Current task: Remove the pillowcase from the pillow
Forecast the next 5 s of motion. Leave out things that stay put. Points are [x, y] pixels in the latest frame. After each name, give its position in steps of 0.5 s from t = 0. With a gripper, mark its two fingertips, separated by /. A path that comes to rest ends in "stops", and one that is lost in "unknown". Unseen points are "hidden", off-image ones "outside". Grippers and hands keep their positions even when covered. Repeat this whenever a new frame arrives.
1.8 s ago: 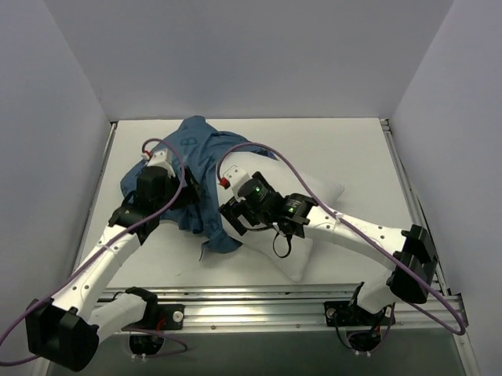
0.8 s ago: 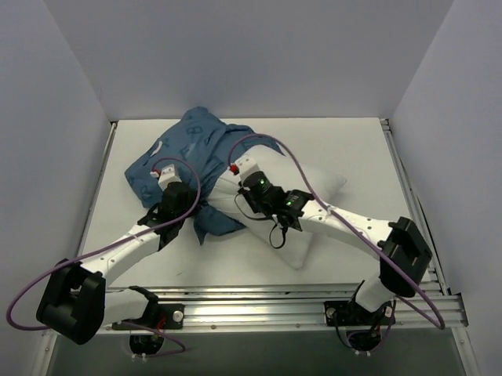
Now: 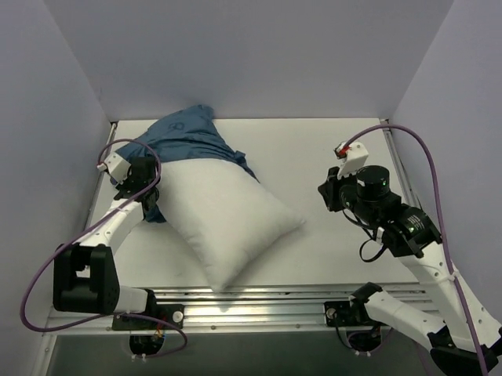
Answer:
white pillow: [207, 197] [205, 197] [233, 217] [251, 231] [252, 232] [251, 231] [262, 233] [278, 222] [282, 227] [283, 234] [286, 235]
blue pillowcase: [179, 152] [177, 150] [187, 168] [201, 183] [200, 188] [198, 190] [200, 192] [203, 193] [200, 202] [197, 208] [201, 209]
robot's left gripper: [139, 186]/[141, 184] [151, 171]/[173, 159] [213, 208]/[235, 204] [197, 155]/[224, 156] [231, 153]/[252, 163] [236, 169]/[247, 174] [218, 151]/[218, 151] [191, 141]/[191, 141] [186, 156]/[191, 155] [174, 143]/[200, 137] [183, 205]/[207, 200]
robot's right gripper: [317, 187]/[319, 187] [267, 197]/[287, 188] [245, 191]/[268, 182] [254, 184]/[278, 177] [255, 203]/[276, 196] [260, 207]/[261, 207] [269, 207]/[271, 206] [289, 196]/[291, 195] [296, 193]/[299, 192] [270, 196]/[297, 185] [233, 227]/[255, 202]

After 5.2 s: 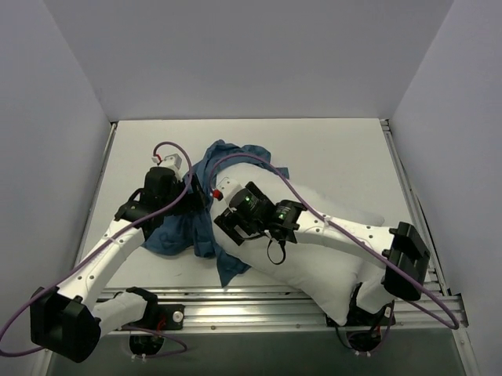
white pillow: [287, 236] [285, 230] [292, 220] [300, 215] [297, 216] [294, 215] [292, 214] [297, 196] [317, 153] [323, 194] [320, 201]
blue pillowcase: [202, 209] [205, 204] [214, 197] [223, 196] [222, 195] [223, 193] [214, 191] [193, 182] [181, 163] [182, 171] [179, 172]
robot's left gripper: [186, 204]/[208, 199] [189, 192]/[190, 192] [182, 175]/[182, 175] [200, 184]/[202, 183] [187, 187]/[209, 179] [196, 201]/[205, 197] [167, 197]/[167, 196] [148, 181]/[149, 181] [124, 171]/[126, 170] [152, 211]/[163, 203] [135, 197]/[159, 184]
robot's right gripper: [233, 230]/[254, 206] [247, 211]/[249, 209] [278, 186]/[280, 184] [289, 182]/[291, 182] [272, 182]/[274, 181] [268, 184]/[270, 183] [283, 179]/[285, 178] [295, 166]/[298, 165] [336, 100]/[339, 100] [319, 156]/[322, 156] [304, 146]/[331, 149]

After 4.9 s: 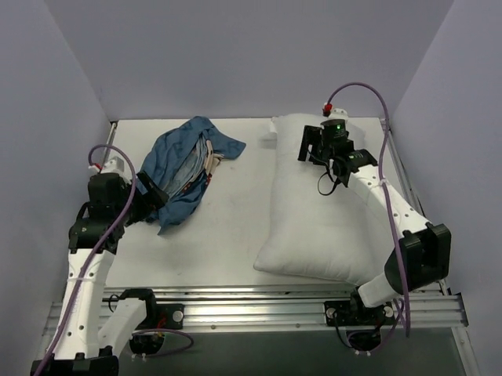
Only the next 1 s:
robot's left gripper: [144, 209]/[167, 196] [80, 182]/[113, 169] [24, 220]/[64, 201]
robot's right gripper: [301, 152]/[323, 155] [376, 125]/[416, 138] [436, 172]/[480, 192]

